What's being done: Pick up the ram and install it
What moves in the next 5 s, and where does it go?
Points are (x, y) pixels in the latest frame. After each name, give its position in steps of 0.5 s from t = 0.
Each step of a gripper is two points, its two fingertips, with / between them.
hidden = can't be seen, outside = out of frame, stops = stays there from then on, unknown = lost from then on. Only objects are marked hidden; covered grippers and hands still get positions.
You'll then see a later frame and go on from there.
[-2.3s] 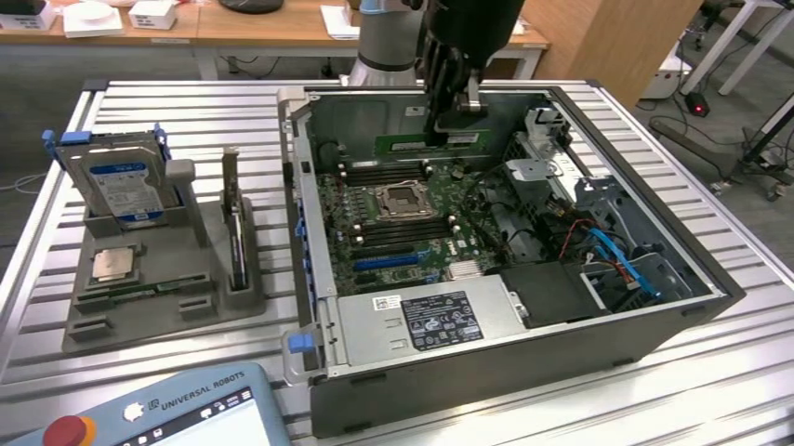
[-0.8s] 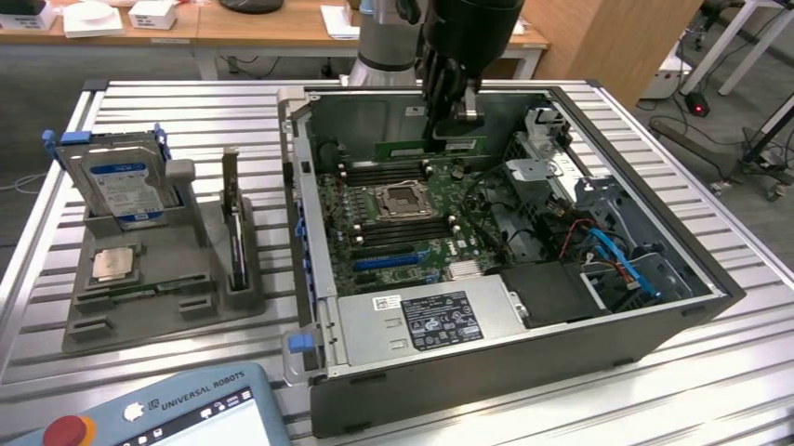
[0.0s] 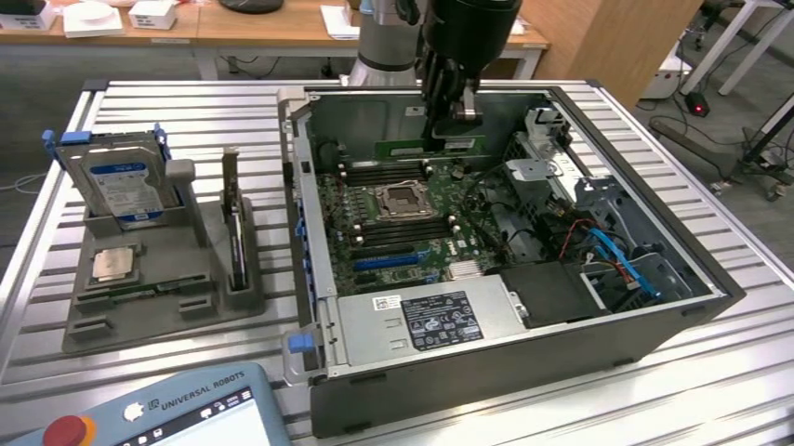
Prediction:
green RAM stick: (431, 149) (431, 149) (431, 149) (430, 151) (429, 154) (429, 157) (429, 160) (428, 164) (427, 166) stops
gripper: (430, 146)/(431, 148) (430, 145)/(431, 147) (430, 146)/(431, 148) (430, 149)/(430, 151) (429, 152)/(430, 154) (429, 154)/(430, 156) (429, 158)/(429, 160) (429, 161)/(429, 163) (429, 164)/(430, 166) stops

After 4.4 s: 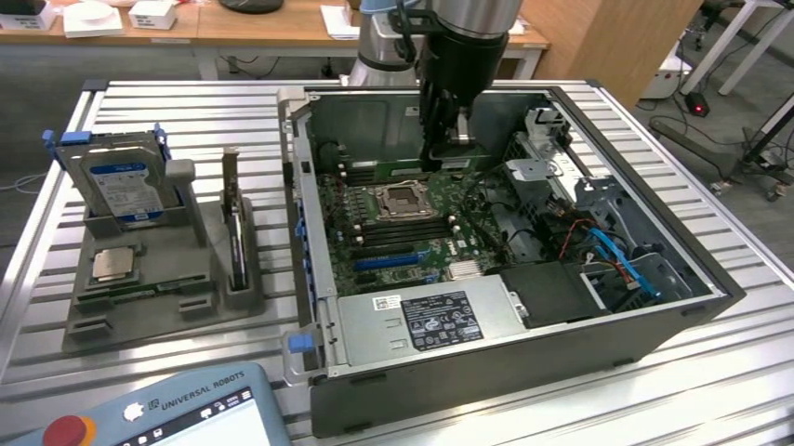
green RAM stick: (427, 168) (425, 171) (424, 173) (424, 175) (423, 177) (422, 179) (421, 181) (420, 183) (419, 185) stops
gripper: (428, 166)/(429, 168) (427, 168)/(427, 170) (425, 171)/(426, 173) (424, 174)/(425, 176) (424, 175)/(424, 177) (424, 175)/(424, 177) (423, 178)/(424, 179) (423, 182)/(423, 184) stops

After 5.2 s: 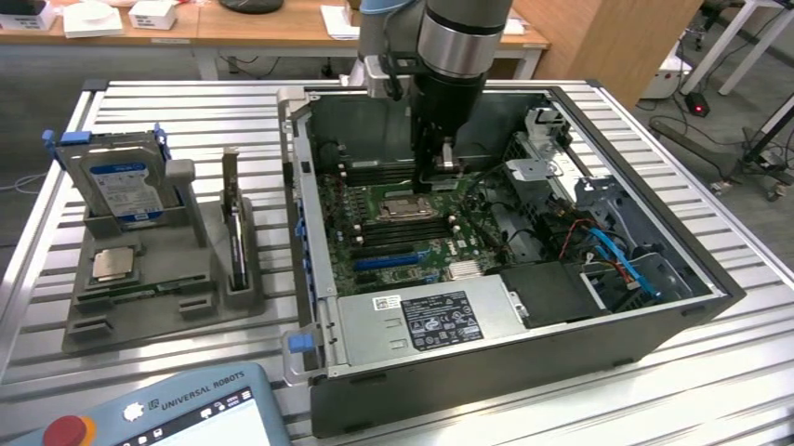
green RAM stick: (417, 191) (416, 194) (415, 196) (415, 199) (414, 201) (414, 203) stops
gripper: (419, 188)/(420, 190) (419, 192)/(419, 193) (418, 195)/(419, 197) (418, 198)/(418, 200) (417, 200)/(418, 201) (417, 201)/(418, 203) stops

